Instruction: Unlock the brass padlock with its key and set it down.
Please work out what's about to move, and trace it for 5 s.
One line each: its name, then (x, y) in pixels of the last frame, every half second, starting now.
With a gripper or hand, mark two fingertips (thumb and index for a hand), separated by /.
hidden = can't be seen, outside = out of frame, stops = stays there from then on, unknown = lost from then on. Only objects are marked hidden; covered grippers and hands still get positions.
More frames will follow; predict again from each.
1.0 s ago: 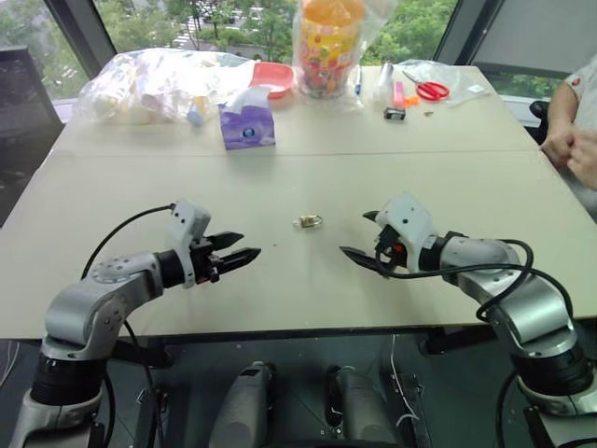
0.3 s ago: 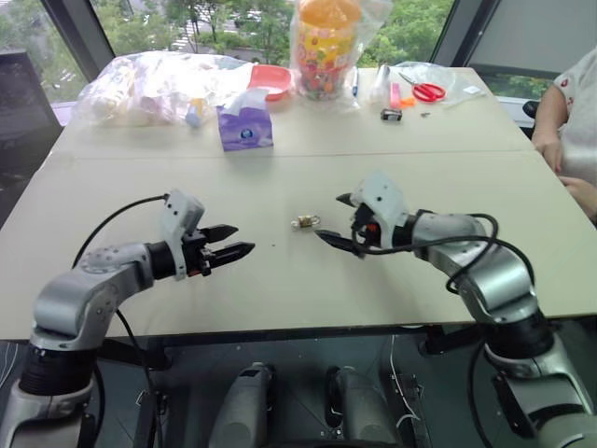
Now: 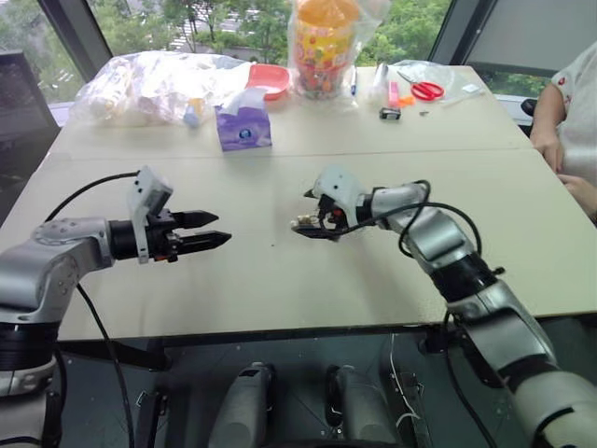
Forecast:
brass padlock: (308, 220) (302, 221) (304, 220) (285, 151) (285, 147) (285, 147) (288, 153) (290, 155) (283, 154) stops
small silver key: (294, 223) (288, 223) (290, 222) (268, 154) (268, 150) (268, 150) (271, 156) (274, 158) (266, 157) stops
left gripper: (219, 217)/(232, 236) (222, 220)/(237, 238) (225, 207)/(240, 223) (246, 159)/(258, 163) (259, 149)/(266, 152) (263, 147)/(267, 149) (271, 154)/(272, 157) (274, 153)/(276, 157) (266, 141)/(271, 146) (273, 147)/(277, 151) (277, 148)/(280, 152)
right gripper: (303, 195)/(291, 229) (297, 209)/(291, 231) (298, 214)/(294, 227) (277, 138)/(272, 161) (276, 134)/(271, 158) (276, 134)/(271, 158) (280, 141)/(275, 163) (283, 143)/(278, 165) (275, 141)/(270, 164) (275, 138)/(270, 164) (280, 126)/(270, 170)
hand on the left: (562, 158)/(559, 172) (551, 155)/(547, 168) (557, 157)/(552, 171) (559, 156)/(553, 170) (560, 158)/(555, 172) (554, 154)/(548, 167) (556, 155)/(550, 168) (559, 156)/(553, 169) stops
hand on the right: (564, 175)/(558, 175) (554, 173)/(547, 172) (559, 175)/(551, 175) (559, 175)/(551, 175) (561, 174)/(552, 175) (554, 169)/(546, 168) stops

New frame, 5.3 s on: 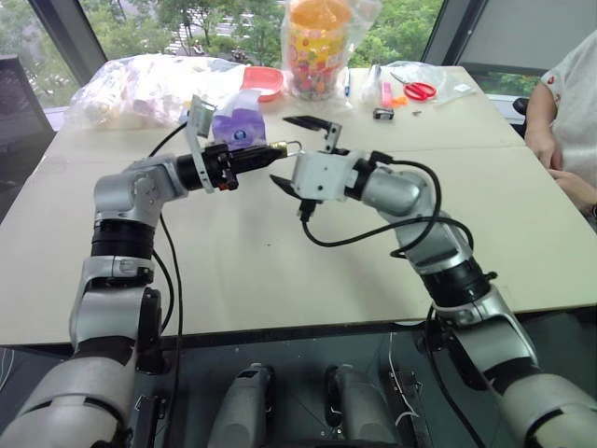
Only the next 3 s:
brass padlock: (283, 149) (282, 154) (287, 160) (288, 166) (312, 190) (330, 216) (333, 230)
small silver key: (264, 153) (264, 157) (268, 162) (270, 167) (296, 189) (316, 217) (319, 231)
left gripper: (280, 149)/(283, 153) (278, 153)/(281, 157) (282, 159)/(285, 163) (284, 165)/(286, 168) (309, 187)/(312, 191) (332, 208)/(336, 212) (337, 216)/(341, 220)
right gripper: (283, 119)/(270, 175) (331, 103)/(296, 149) (333, 98)/(296, 142) (332, 111)/(299, 155) (357, 174)/(328, 208) (374, 212)/(346, 239) (376, 213)/(347, 240)

